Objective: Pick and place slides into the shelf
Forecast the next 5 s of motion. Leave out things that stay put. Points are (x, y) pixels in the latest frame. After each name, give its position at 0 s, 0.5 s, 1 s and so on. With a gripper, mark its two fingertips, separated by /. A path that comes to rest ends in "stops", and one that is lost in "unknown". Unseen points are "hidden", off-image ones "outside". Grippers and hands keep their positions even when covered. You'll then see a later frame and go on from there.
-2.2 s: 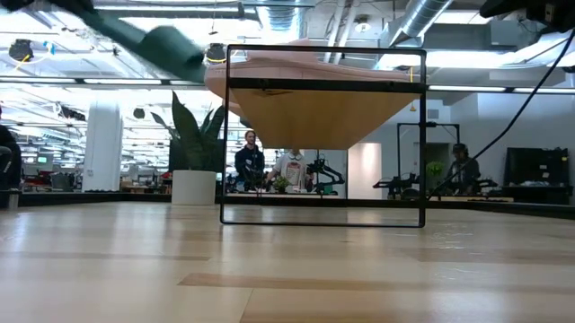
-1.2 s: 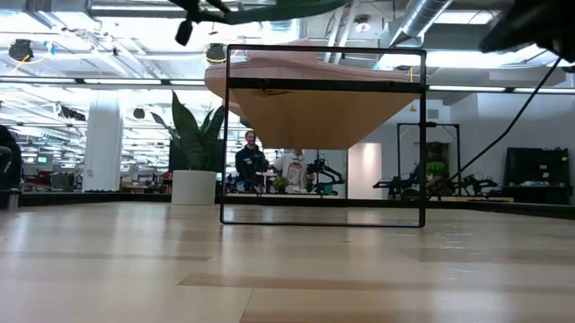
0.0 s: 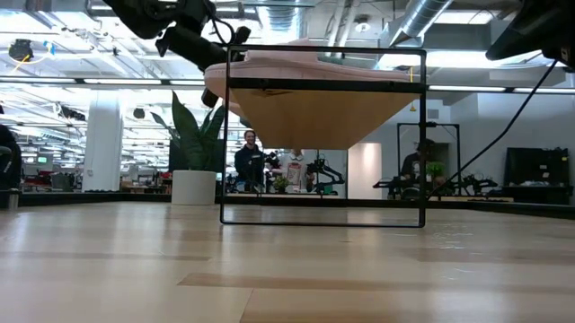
robot's left gripper: (257, 86)/(259, 83) (255, 95)/(256, 93) (258, 110)/(260, 108) (259, 121)/(261, 119) (254, 126)/(262, 119) (254, 127)/(263, 119) (254, 127)/(264, 118) (252, 129)/(265, 117) (249, 123)/(263, 110) (235, 95)/(248, 82) (212, 13)/outside
robot's right gripper: (488, 57)/(488, 57) (490, 56)/(490, 56) (490, 55)/(490, 55) (490, 54)/(490, 54) (490, 54)/(490, 54) (490, 54)/(490, 54) (490, 54)/(490, 54) (490, 54)/(490, 54) (490, 54)/(490, 54) (480, 56)/(480, 56) (474, 40)/(474, 40)

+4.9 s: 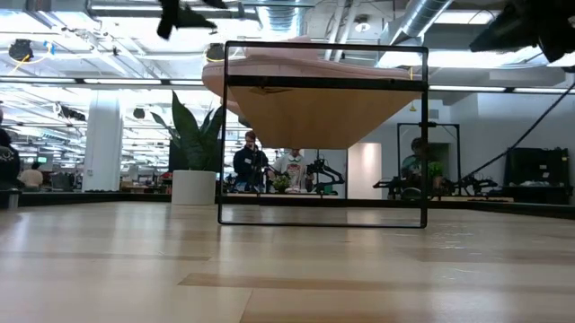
robot's left gripper: (217, 28)/(226, 12) outside outside outside outside (195, 6)/outside (194, 17)/outside (194, 18)/(193, 1) (189, 8)/outside outside (178, 3)/outside
robot's right gripper: (472, 47)/(472, 47) outside outside outside (376, 18)/(376, 18) (353, 45)/(353, 45) (369, 18)/(369, 18) (368, 23)/(368, 23) (395, 20)/(395, 20) (386, 68)/(386, 68) (396, 76)/(396, 76)

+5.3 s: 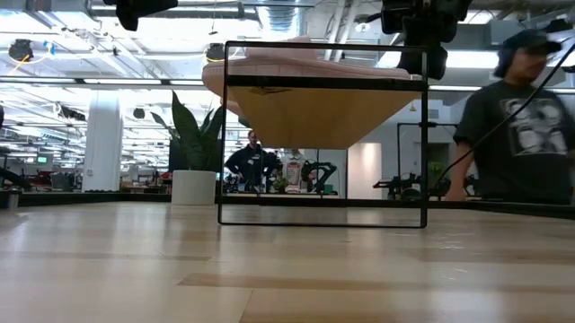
pink slide sandal: (306, 73) (304, 73) (301, 72) (300, 72) (300, 72) (300, 72) (300, 72) (299, 72) stops
robot's left gripper: (178, 4)/outside (178, 4)/outside (178, 6)/outside (178, 7)/outside (178, 7)/outside (178, 7)/outside (178, 7)/outside (178, 7)/outside (178, 7)/outside (177, 14)/outside (193, 22)/(194, 7)
robot's right gripper: (399, 75)/(399, 75) (396, 91)/(396, 91) (397, 94)/(397, 94) (408, 91)/(408, 91) (397, 99)/(397, 99) (382, 105)/(382, 105) (374, 109)/(374, 109) (372, 104)/(372, 104) (373, 102)/(373, 102) (368, 65)/(368, 65) (391, 15)/(391, 15)

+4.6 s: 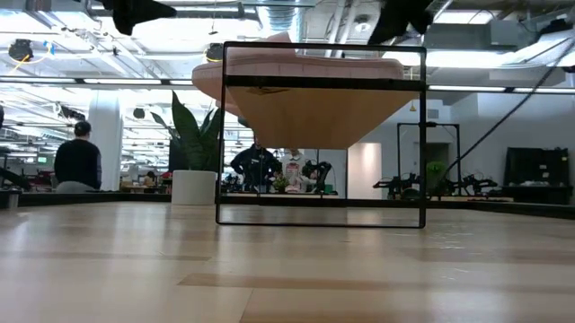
robot's left gripper: (177, 14)/outside (199, 28)/(201, 13) (200, 44)/(205, 30) (205, 74)/(210, 60) (206, 73)/(208, 54) (209, 72)/(209, 71) (205, 87)/(205, 87) (230, 108)/(230, 108) (235, 116)/(235, 116) (235, 115)/(235, 115) (240, 112)/(240, 112)
robot's right gripper: (370, 45)/(370, 45) (394, 25)/(394, 25) (402, 65)/(402, 65) (402, 81)/(402, 81) (412, 71)/(412, 71) (419, 63)/(419, 63) (420, 65)/(420, 65) stops

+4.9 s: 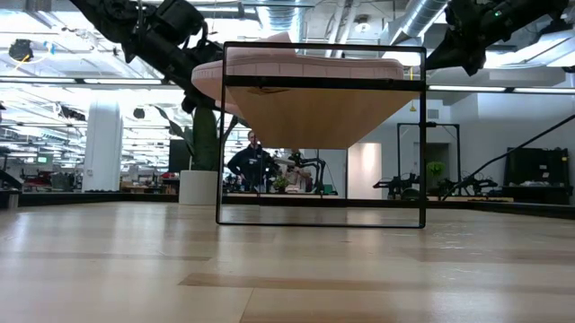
pink slide sandal: (295, 71) (295, 71) (305, 69) (310, 68) stops
black-framed wooden shelf: (320, 130) (320, 130) (333, 129) (339, 129) stops
robot's left gripper: (240, 113)/(240, 113) (242, 112)/(242, 112) (243, 112)/(243, 112) (243, 111)/(243, 111) (223, 83)/(223, 83) (210, 61)/(210, 61) (208, 64)/(208, 64) (207, 67)/(207, 67) stops
robot's right gripper: (421, 67)/(421, 67) (423, 69)/(423, 69) (426, 63)/(426, 63) (429, 66)/(429, 66) (425, 87)/(425, 87) (399, 112)/(399, 112) (381, 126)/(381, 126) (376, 128)/(376, 128) (373, 127)/(373, 127) (372, 125)/(372, 125) (386, 120)/(386, 120)

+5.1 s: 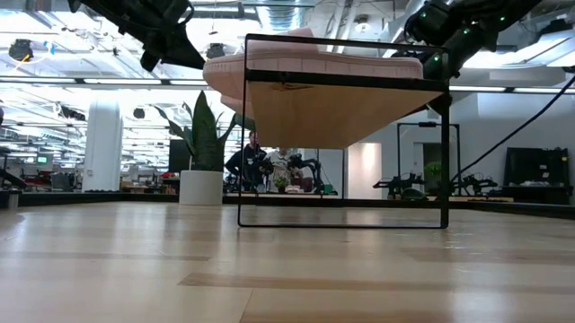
robot's left gripper: (206, 68)/(206, 68) (206, 67)/(206, 67) (212, 57)/(212, 57) (212, 59)/(212, 59) (213, 57)/(213, 57) (212, 59)/(212, 59) (211, 61)/(211, 61) stops
robot's right gripper: (388, 120)/(388, 120) (386, 104)/(386, 104) (386, 72)/(386, 72) (377, 94)/(377, 94) (361, 106)/(361, 106) (349, 103)/(349, 103) (345, 106)/(345, 106) (343, 106)/(343, 106) (347, 113)/(347, 113) (342, 124)/(342, 124) (342, 123)/(342, 123)

